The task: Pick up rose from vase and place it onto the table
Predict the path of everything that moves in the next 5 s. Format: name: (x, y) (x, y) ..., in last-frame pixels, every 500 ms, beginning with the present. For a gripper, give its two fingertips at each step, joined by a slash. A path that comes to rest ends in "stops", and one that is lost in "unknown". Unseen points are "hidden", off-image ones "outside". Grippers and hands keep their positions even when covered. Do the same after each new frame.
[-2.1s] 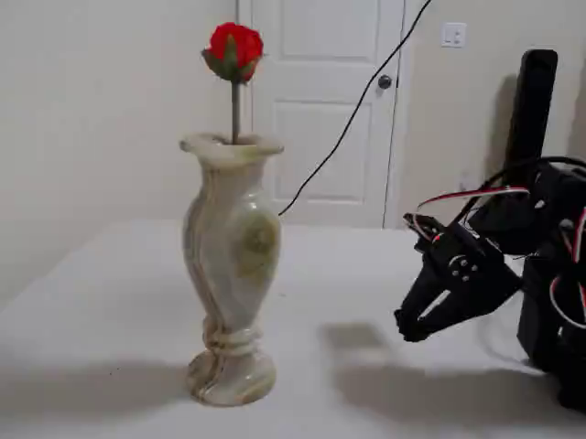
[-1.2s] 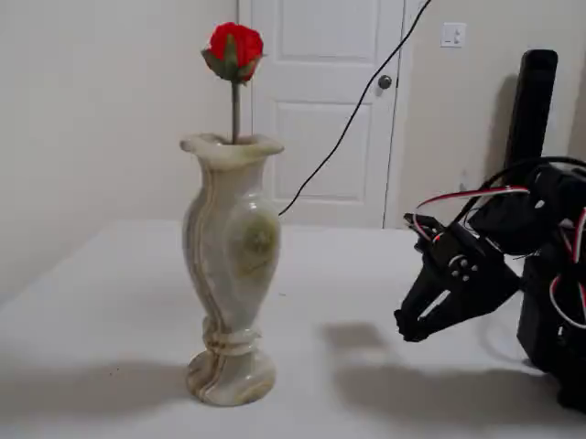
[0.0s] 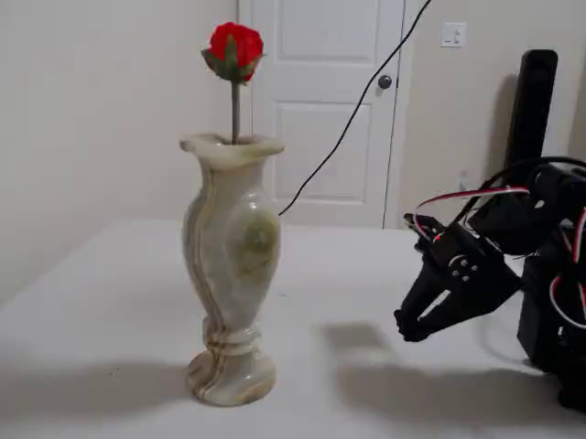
red rose with green stem: (235, 123) (235, 123) (235, 123) (235, 123) (235, 123) (242, 118) (310, 75) (394, 23) (382, 152) (351, 224) (331, 254)
gripper: (404, 335)/(404, 335) (404, 335)/(404, 335) (420, 345)/(419, 345) (357, 144)/(354, 137) (257, 99)/(242, 92) (222, 102)/(218, 101) outside outside (345, 121)/(345, 121) (316, 191)/(316, 191) (287, 240)/(287, 240)

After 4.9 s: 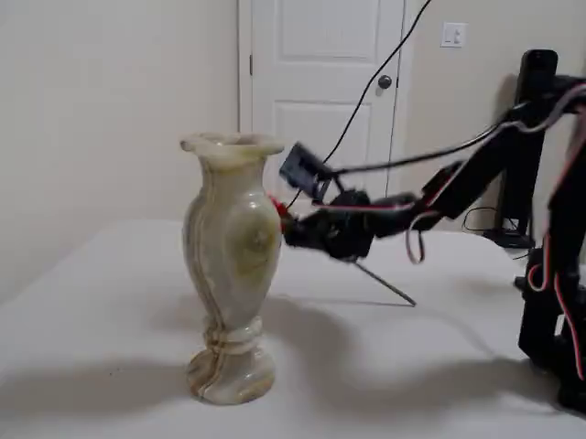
red rose with green stem: (333, 248) (323, 277) (313, 294) stops
gripper: (290, 231)/(290, 231) (279, 263)/(277, 265) (273, 259)/(252, 290) (278, 253)/(253, 290) (272, 224)/(243, 257) (289, 177)/(259, 196) (353, 168)/(326, 165) (400, 206)/(388, 195) (417, 254)/(417, 254) (421, 317)/(420, 317) (420, 319)/(420, 319)

